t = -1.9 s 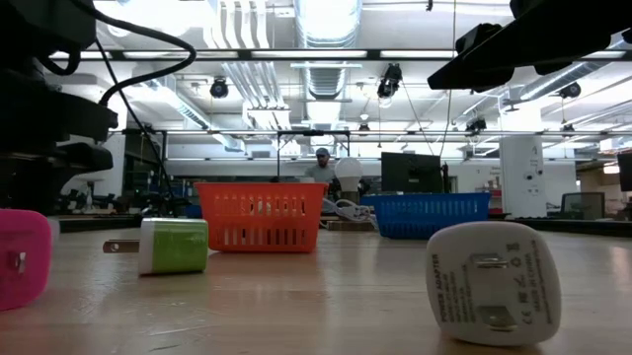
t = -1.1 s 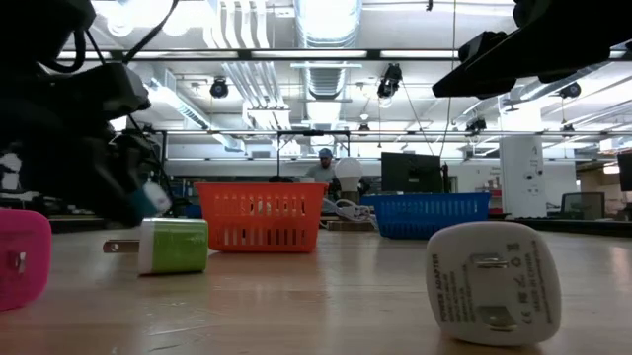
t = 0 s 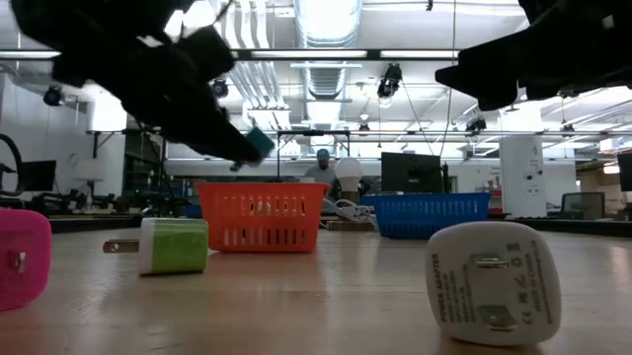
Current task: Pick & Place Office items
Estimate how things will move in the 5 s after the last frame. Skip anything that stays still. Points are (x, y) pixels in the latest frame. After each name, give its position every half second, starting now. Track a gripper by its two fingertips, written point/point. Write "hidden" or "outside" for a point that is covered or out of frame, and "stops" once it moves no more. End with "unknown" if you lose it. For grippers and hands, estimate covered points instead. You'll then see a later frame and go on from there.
teal and white charger: (256, 147) (256, 196) (267, 192) (268, 195) stops
robot's left gripper: (259, 161)/(255, 158) (263, 210)/(259, 216) (264, 200)/(258, 206) (269, 189)/(256, 200) (229, 157)/(203, 145) (202, 147)/(177, 115) (203, 114)/(173, 88) (183, 163)/(152, 156) (185, 169)/(152, 163) (191, 162)/(155, 156) (193, 160)/(157, 154)
robot's right gripper: (456, 61)/(435, 78) (457, 71)/(437, 87) (458, 78)/(438, 93) (458, 78)/(438, 93) (459, 80)/(438, 95) (463, 76)/(440, 92) (500, 60)/(458, 82) (564, 147)/(453, 149) outside/(462, 139) (605, 236)/(408, 208) (624, 254)/(407, 225)

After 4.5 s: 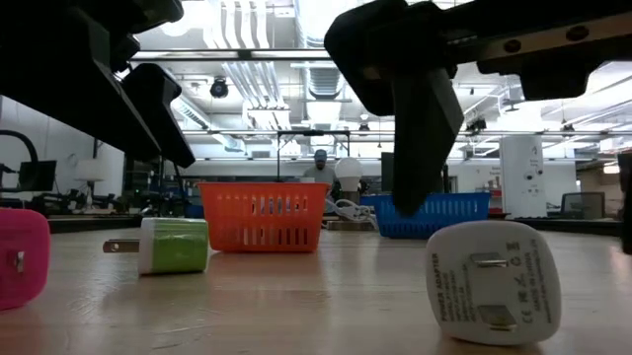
teal and white charger: (271, 199) (271, 199) (271, 199) (271, 199) (271, 199) (271, 199) (271, 199) (276, 200) (292, 202) stops
red and white power adapter: (493, 283) (487, 282) (481, 281) (454, 269) (377, 219) (269, 108) (272, 110) (274, 172) (282, 196) (278, 198) (275, 198)
orange plastic basket: (263, 217) (263, 217) (263, 217) (263, 217) (263, 217) (263, 217) (263, 217) (268, 217) (284, 216) stops
robot's left gripper: (191, 162)/(155, 156) (193, 160)/(157, 154) (194, 159)/(159, 153) (198, 156)/(165, 153) (206, 122)/(187, 125) (207, 88)/(205, 91) (208, 80)/(209, 81) (205, 77)/(204, 78) (204, 66)/(204, 66) (203, 63)/(203, 63) (189, 99)/(169, 86)
robot's right gripper: (605, 236)/(408, 208) (624, 254)/(407, 225) (567, 301)/(401, 262) (529, 296)/(442, 276) (390, 223)/(324, 207) (264, 67)/(249, 74) (261, 91)/(261, 94) (264, 162)/(263, 161) (274, 184)/(273, 182) (263, 169)/(263, 167) (248, 62)/(244, 72)

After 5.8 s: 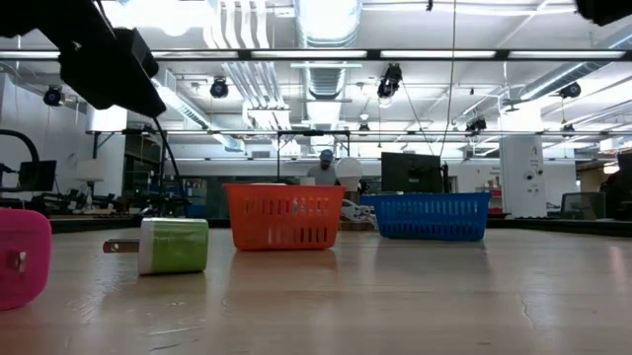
green and white charger: (171, 246) (171, 246) (171, 246) (171, 245) (172, 245) (173, 245) (210, 182) (247, 119) (254, 124) (262, 129) (268, 142)
robot's left gripper: (163, 111)/(108, 45) (189, 151)/(155, 97) (187, 206)/(162, 189) (180, 248)/(156, 248) (187, 246)/(178, 248) (181, 246)/(171, 249) (206, 209)/(197, 216) (252, 122)/(246, 118) (251, 82)/(245, 72) (269, 114)/(266, 107) (270, 146)/(270, 142)
robot's right gripper: outside outside outside outside outside outside outside outside outside (459, 11)/(424, 27) (463, 17)/(428, 33)

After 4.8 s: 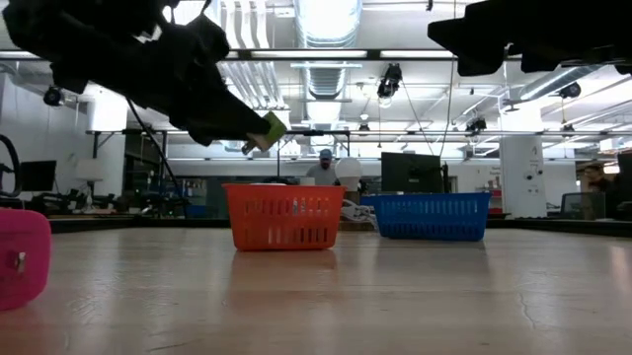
green and white charger: (267, 132) (271, 156) (272, 176) (267, 192) (264, 206) stops
robot's left gripper: (268, 135)/(268, 129) (271, 148)/(272, 144) (276, 182)/(276, 180) (274, 207)/(274, 207) (270, 204)/(269, 204) (275, 197)/(272, 197) (273, 151)/(269, 146) (190, 140)/(142, 124) (139, 109)/(34, 72) (117, 162)/outside (74, 222)/outside
robot's right gripper: (463, 17)/(429, 33) (461, 15)/(427, 32) (458, 16)/(425, 32) (456, 18)/(425, 34) (456, 18)/(425, 34) (456, 20)/(425, 36) (458, 24)/(426, 39) (459, 27)/(427, 43) (459, 27)/(427, 42) (455, 30)/(425, 45) (454, 31)/(425, 46)

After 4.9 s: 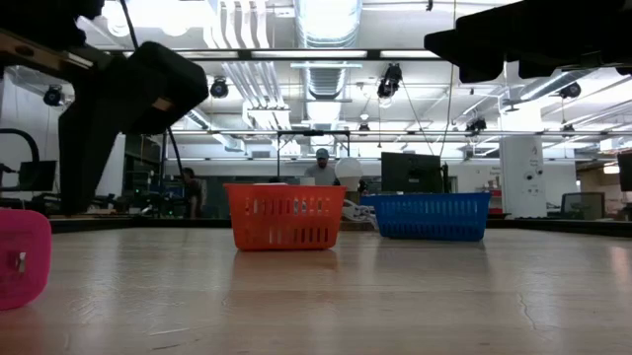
pink charger: (14, 258) (14, 258) (28, 258) (69, 229) (135, 167) (226, 76) (283, 109) (304, 151) (294, 179) (284, 186) (280, 188)
robot's left gripper: (74, 210)/outside (86, 259)/outside (68, 289)/outside (19, 302)/outside (192, 152)/(155, 149) (253, 85)/(248, 79) (298, 111)/(298, 106) (321, 156)/(324, 155) (306, 184)/(307, 186) (299, 193)/(297, 194) (294, 197)/(291, 199)

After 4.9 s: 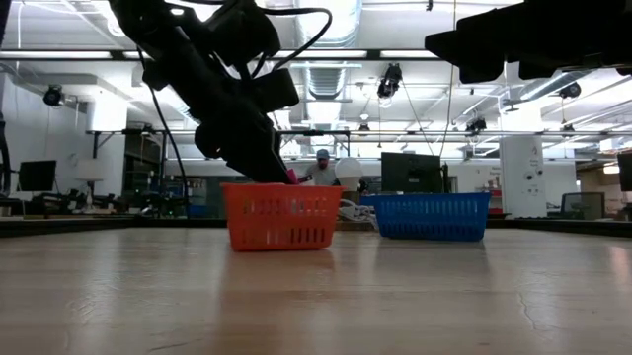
robot's left gripper: (295, 196)/(293, 197) (293, 198)/(290, 200) (295, 195)/(291, 196) (295, 194)/(290, 194) (301, 164)/(293, 161) (290, 86)/(280, 78) (268, 97)/(256, 96) (266, 102)/(257, 102) stops
robot's right gripper: (455, 32)/(425, 47) (455, 32)/(425, 47) (450, 36)/(423, 49) (448, 37)/(422, 50) (445, 39)/(421, 52) (416, 80)/(419, 77) (408, 103)/(418, 104) (429, 145)/(433, 146) (433, 184)/(433, 182) (436, 200)/(438, 198) (429, 211)/(430, 210)

